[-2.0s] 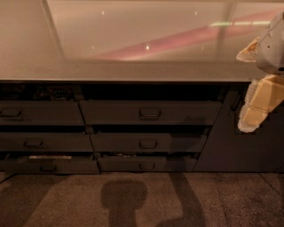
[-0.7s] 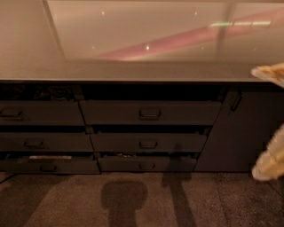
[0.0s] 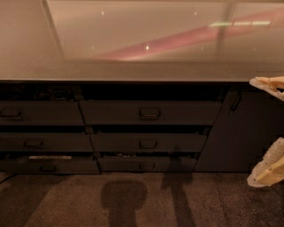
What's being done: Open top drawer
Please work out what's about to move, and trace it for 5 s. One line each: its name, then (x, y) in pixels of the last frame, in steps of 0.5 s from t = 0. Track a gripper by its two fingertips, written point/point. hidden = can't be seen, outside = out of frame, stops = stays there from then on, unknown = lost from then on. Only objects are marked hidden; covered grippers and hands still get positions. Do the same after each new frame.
robot gripper: (251, 82)/(252, 183) (253, 77)/(250, 171) (257, 78)/(251, 155) (256, 84)/(250, 149) (254, 91)/(248, 148) (248, 92)/(254, 149) (243, 94)/(257, 150) (238, 92)/(248, 152) (237, 91)/(245, 153) (233, 92)/(238, 140) (227, 93)/(231, 129)

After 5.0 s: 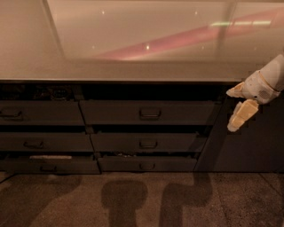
robot gripper: (227, 93)/(231, 129) (224, 93)/(229, 129) (217, 92)/(224, 131) (209, 91)/(218, 134) (200, 90)/(212, 137) (199, 91)/(211, 138) (197, 90)/(209, 138) (196, 91)/(208, 133) (196, 91)/(207, 131) (197, 97)/(210, 140) (203, 107)/(216, 156)

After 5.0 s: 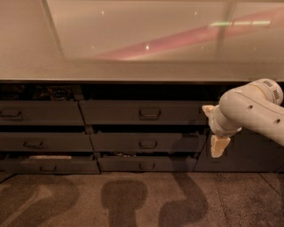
robot gripper: (203, 107)/(216, 156) (202, 107)/(214, 154) (201, 106)/(213, 152) (202, 105)/(213, 149) (203, 104)/(213, 149) (210, 102)/(216, 146) (211, 101)/(217, 145) (208, 95)/(211, 137) (205, 97)/(209, 137) stops

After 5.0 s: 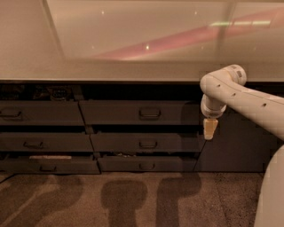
robot gripper: (204, 98)/(208, 138) (205, 98)/(210, 139) (204, 98)/(212, 138) (204, 98)/(207, 131) (204, 99)/(205, 122) (204, 99)/(204, 116) (204, 99)/(204, 116) (203, 99)/(204, 115) (203, 101)/(205, 114) (204, 103)/(205, 113) (204, 105)/(206, 113)

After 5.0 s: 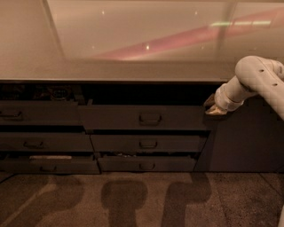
robot gripper: (204, 105)/(206, 113) (205, 105)/(207, 111) (206, 105)/(208, 110) (207, 104)/(209, 111) (207, 98)/(211, 118) (207, 93)/(213, 125) (209, 88)/(216, 129) (206, 93)/(214, 133) (204, 98)/(212, 137) (204, 102)/(210, 135) (204, 105)/(207, 127)

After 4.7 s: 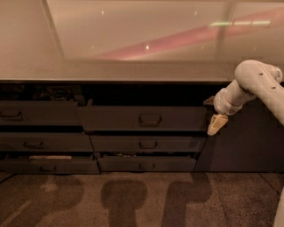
robot gripper: (204, 103)/(209, 134) (204, 106)/(206, 123) (204, 109)/(205, 121) (204, 110)/(206, 123) (204, 110)/(206, 123) (204, 110)/(206, 123) (204, 110)/(206, 124) (204, 111)/(206, 124) (205, 113)/(208, 126) stops

